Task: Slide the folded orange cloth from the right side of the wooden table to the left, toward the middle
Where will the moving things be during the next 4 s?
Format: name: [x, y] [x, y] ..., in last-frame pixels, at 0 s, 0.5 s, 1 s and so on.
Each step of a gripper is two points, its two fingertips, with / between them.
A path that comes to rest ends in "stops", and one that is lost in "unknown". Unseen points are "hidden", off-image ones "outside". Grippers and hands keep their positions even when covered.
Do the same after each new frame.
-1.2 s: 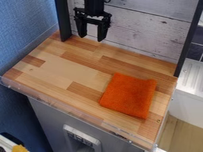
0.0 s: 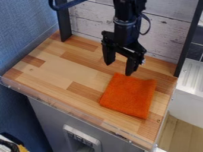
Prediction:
folded orange cloth: [129, 94] [129, 94] [129, 94] [129, 94] [129, 94] [126, 91] [109, 85] [91, 80] [82, 81]
black robot gripper: [108, 64]/[128, 75] [115, 70]/[132, 80] [123, 77]/[133, 83] [127, 87]/[131, 89] [128, 94]/[131, 96] [124, 93]/[128, 95] [107, 87]/[111, 88] [89, 83]/[92, 84] [79, 80]/[84, 81]

